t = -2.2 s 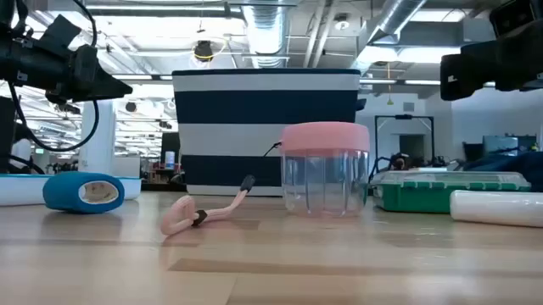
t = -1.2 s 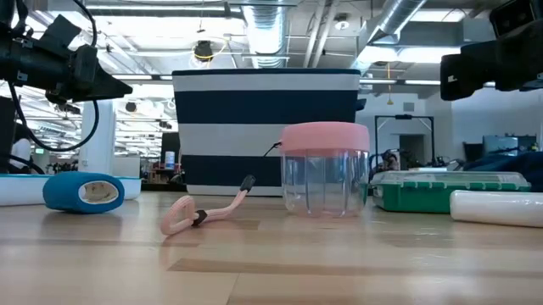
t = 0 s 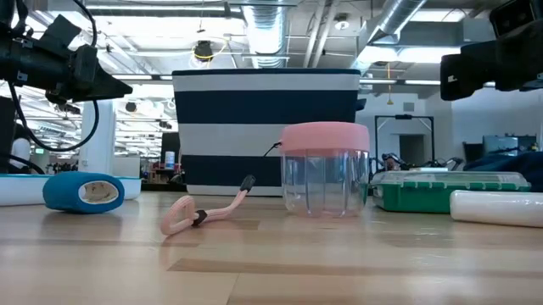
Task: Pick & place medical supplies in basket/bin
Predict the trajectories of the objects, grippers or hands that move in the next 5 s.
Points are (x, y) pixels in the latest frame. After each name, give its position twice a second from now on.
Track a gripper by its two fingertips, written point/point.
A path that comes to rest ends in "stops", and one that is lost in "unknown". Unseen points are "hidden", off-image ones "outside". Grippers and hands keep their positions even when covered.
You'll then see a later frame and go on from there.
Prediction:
white wrapped gauze roll: (499, 208) (499, 208) (499, 208) (499, 208) (499, 208) (499, 208) (499, 208) (499, 208) (499, 208) (505, 210) (451, 122)
green case with clear lid: (450, 192) (450, 192) (450, 192) (450, 192) (450, 192) (450, 192) (450, 192) (450, 192) (450, 192) (443, 192) (435, 192)
robot's left gripper: (125, 95)/(132, 92) (125, 95)/(132, 92) (125, 95)/(132, 92) (125, 95)/(132, 92) (125, 96)/(132, 91) (128, 96)/(135, 86) (114, 100)/(124, 91) (106, 99)/(117, 89) (109, 99)/(120, 88) stops
robot's right gripper: (457, 56)/(440, 63) (457, 56)/(440, 63) (457, 56)/(440, 63) (457, 56)/(440, 63) (455, 60)/(439, 63) (465, 37)/(446, 45) outside (450, 13)/(423, 37) (520, 135)/(486, 154) (541, 201)/(499, 212) (527, 217)/(502, 220)

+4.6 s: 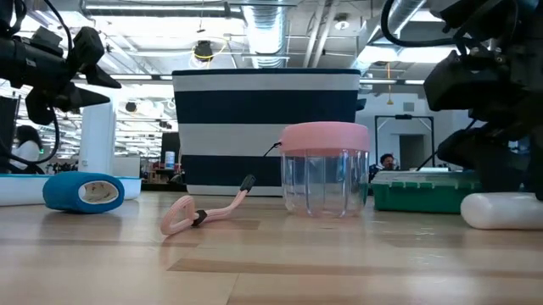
white wrapped gauze roll: (507, 211) (437, 100) hidden hidden hidden hidden hidden hidden hidden hidden hidden
green case with clear lid: (441, 192) (433, 192) (427, 192) stops
robot's left gripper: (111, 99)/(121, 88) (111, 100)/(121, 89) (112, 100)/(121, 89) (113, 100)/(123, 88) (114, 100)/(123, 88) (120, 84)/(128, 73) outside outside outside (121, 30)/(111, 18) (113, 55)/(89, 49)
robot's right gripper: (539, 200)/(497, 211) (523, 190)/(512, 193) outside (310, 58)/(311, 58) (282, 89)/(286, 90) (282, 63)/(287, 62) (279, 49)/(283, 49) (302, 0)/(306, 8) (299, 4)/(302, 13) (292, 26)/(295, 34) (291, 31)/(294, 39)

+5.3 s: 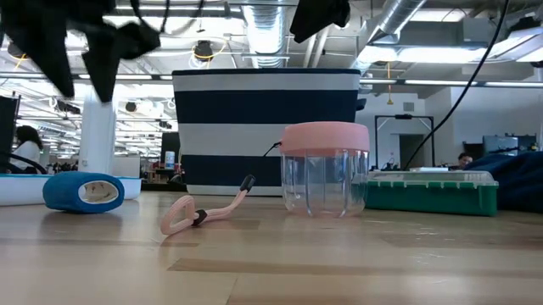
blue bandage roll: (84, 192) (84, 192) (96, 190) (97, 191) (161, 125) (229, 3) hidden hidden hidden hidden hidden
robot's left gripper: (110, 105)/(78, 102) (102, 174)/(62, 172) (121, 179)/(88, 180) (111, 197)/(90, 199) (179, 98)/(177, 98) outside (243, 80)/(245, 81) (244, 80)/(248, 84) (245, 75)/(250, 78) (249, 73)/(253, 76) (252, 72)/(256, 75)
robot's right gripper: (293, 33)/(296, 40) (301, 38)/(303, 44) (301, 38)/(303, 44) (301, 38)/(303, 44) (303, 39)/(306, 46) (311, 38)/(314, 45) (308, 36)/(311, 43) (321, 33)/(325, 45) (524, 17)/(525, 45) outside outside

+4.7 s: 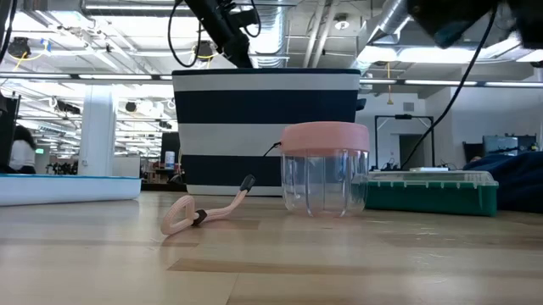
tan bandage roll: hidden hidden (494, 172) (430, 133) (351, 85) (304, 56) hidden hidden hidden hidden hidden
robot's left gripper: (250, 72)/(254, 75) (254, 72)/(257, 73) (256, 70)/(260, 71) (266, 59)/(267, 59) outside outside (228, 14)/(230, 10) (197, 21)/(195, 4) (86, 35)/(77, 11) (6, 35)/outside outside
robot's right gripper: outside outside outside outside (297, 27)/(301, 26) (296, 92)/(300, 92) (293, 99)/(300, 96) (310, 22)/(320, 22) outside (307, 8)/(312, 11) (303, 23)/(308, 24)

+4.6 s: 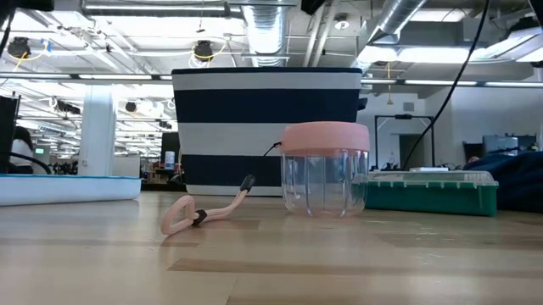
robot's left gripper: outside outside outside outside outside outside (17, 41)/outside outside (226, 49)/(229, 50) (221, 104)/(225, 104) (218, 106)/(225, 107)
robot's right gripper: (304, 13)/(308, 15) (303, 24)/(308, 25) (303, 25)/(308, 26) (304, 24)/(308, 26) (304, 24)/(308, 25) (304, 24)/(308, 25) (303, 24)/(308, 25) (304, 24)/(308, 25) (304, 22)/(309, 26) (303, 18)/(309, 23) (304, 17)/(309, 22)

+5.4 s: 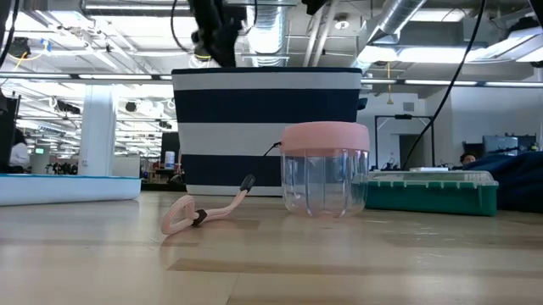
clear jar with pink lid: (325, 169) (325, 169) (325, 169) (325, 169) (325, 169) (329, 168) (335, 167) (344, 168) (353, 170) stops
pink wrist strap: (204, 212) (204, 212) (204, 212) (201, 211) (185, 210) (183, 210) (189, 211) (209, 211) (233, 210) (224, 209) (232, 206)
robot's left gripper: (227, 71)/(234, 72) (194, 48)/(200, 44) (194, 39)/(198, 32) stops
robot's right gripper: (306, 5)/(310, 14) (304, 69)/(294, 72) (239, 140)/(230, 132) (257, 185)/(249, 174) (242, 189)/(237, 184) (253, 189)/(247, 186) (263, 205)/(257, 202) (271, 210)/(268, 208) (287, 205)/(284, 204) (295, 205)/(284, 200) (296, 202)/(291, 200)

